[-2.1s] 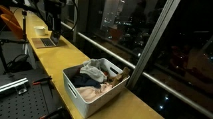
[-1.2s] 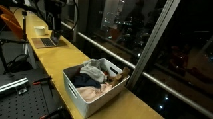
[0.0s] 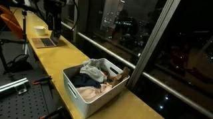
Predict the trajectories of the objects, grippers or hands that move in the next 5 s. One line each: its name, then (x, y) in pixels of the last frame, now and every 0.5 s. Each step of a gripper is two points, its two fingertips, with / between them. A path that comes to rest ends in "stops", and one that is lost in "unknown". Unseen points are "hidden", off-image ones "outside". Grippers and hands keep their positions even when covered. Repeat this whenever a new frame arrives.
gripper: (56, 37)/(51, 31) (56, 37)/(51, 31) (56, 37)/(51, 31) (56, 37)/(51, 31) (56, 37)/(51, 31) (56, 37)/(51, 31) (67, 38)/(60, 32) (90, 50)/(81, 46) (100, 65)/(91, 60) (100, 75)/(91, 70) (97, 85)/(90, 78)

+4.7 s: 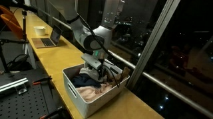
light gray garment: (93, 72) (94, 72) (95, 73) (93, 59) (91, 42) (85, 30) (77, 26) (76, 40) (74, 48) (73, 55) (72, 57)
navy garment: (85, 81) (86, 81) (86, 82) (86, 69) (86, 54) (82, 42) (73, 37) (73, 50) (69, 57) (68, 63) (68, 64)
gripper: (99, 79)/(90, 73) (97, 87)/(90, 80) (96, 85)/(93, 82) (97, 76)/(97, 76) (96, 52)/(96, 52) (85, 27)/(85, 27) (79, 30)/(79, 30) (78, 46)/(78, 46) (74, 51)/(73, 50) (79, 52)/(75, 48) (89, 57)/(83, 52)

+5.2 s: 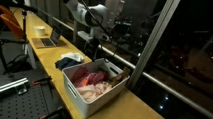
peach garment: (93, 92) (93, 92) (93, 93) (92, 93) (91, 92) (89, 88) (87, 74) (84, 63) (81, 52) (79, 47) (77, 44)
dark pink garment: (88, 78) (88, 78) (88, 79) (89, 80) (89, 80) (93, 78) (94, 65) (90, 50) (85, 34) (82, 33) (79, 33)
purple and white patterned garment: hidden hidden hidden hidden hidden hidden hidden hidden (91, 56) (85, 53) (78, 49)
gripper: (93, 61)/(87, 56) (96, 76)/(89, 69) (93, 91)/(86, 83) (90, 95)/(84, 88) (88, 92)/(86, 90) (88, 86)/(88, 86) (87, 67)/(87, 67) (83, 39)/(83, 39) (81, 29)/(81, 29) (80, 32)/(80, 32) (76, 30)/(76, 30)

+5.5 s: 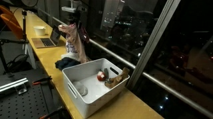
peach garment: (75, 41) (77, 45) (77, 51) (77, 54) stops
dark pink garment: (77, 34) (78, 39) (78, 46) (77, 49) (78, 51) stops
purple and white patterned garment: (72, 46) (72, 49) (71, 52) (69, 54) stops
gripper: (76, 31)/(76, 31) (78, 37)/(78, 37) (77, 44)/(77, 44) (76, 48)/(74, 47) (83, 48)/(78, 45) (90, 50)/(84, 45) (99, 56)/(92, 53) (109, 66)/(101, 62) (117, 75)/(108, 71) (121, 73)/(111, 70) (123, 74)/(113, 72)

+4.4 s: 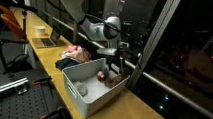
brown plush animal: (118, 79) (118, 79) (118, 79) (118, 79) (117, 79) (116, 78) (110, 72) (100, 62) (91, 53) (84, 48) (83, 50)
red toy fruit: (102, 76) (102, 76) (102, 76) (102, 76) (102, 76) (102, 76) (100, 75) (97, 74) stops
green pear-shaped toy: (106, 73) (106, 73) (106, 73) (106, 73) (106, 73) (106, 73) (107, 78) (105, 84) stops
gripper: (120, 74)/(111, 71) (122, 74)/(113, 71) (123, 75)/(113, 72) (123, 76)/(114, 73) (121, 78)/(117, 77) (118, 76)/(118, 76) (109, 66)/(109, 66) (98, 55)/(98, 55) (88, 44)/(88, 44) (83, 38)/(83, 38) (83, 39)/(83, 39)

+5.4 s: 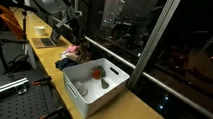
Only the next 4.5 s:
gripper: (83, 43)/(82, 43) (82, 44)/(82, 44) (82, 45)/(81, 45) (81, 45)/(77, 46) (79, 44)/(74, 45) (79, 44)/(74, 45) (79, 44)/(74, 45) (79, 44)/(74, 45) (85, 47)/(80, 48) (98, 56)/(92, 56)

